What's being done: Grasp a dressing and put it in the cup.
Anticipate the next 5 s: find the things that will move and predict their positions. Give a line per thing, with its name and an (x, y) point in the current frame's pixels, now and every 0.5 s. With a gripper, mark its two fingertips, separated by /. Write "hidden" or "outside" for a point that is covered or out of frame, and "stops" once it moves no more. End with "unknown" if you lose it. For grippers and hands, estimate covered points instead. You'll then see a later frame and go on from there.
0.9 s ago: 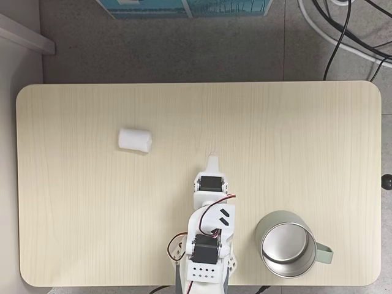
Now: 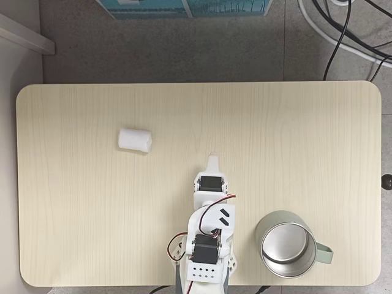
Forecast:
white gauze roll: (135, 140) (135, 140) (135, 140) (135, 140) (135, 140) (137, 140) (170, 135) (258, 159) (302, 193) (293, 222) (285, 247)
white robot gripper: (213, 156)/(213, 152) (208, 160)/(207, 158) (167, 121)/(173, 153) (126, 120)/(139, 153) (129, 126)/(138, 151) (134, 134)/(139, 148) (169, 129)/(171, 141) (260, 154)/(255, 164) (305, 189)/(297, 198) (295, 218)/(288, 227) (288, 241)/(281, 251)

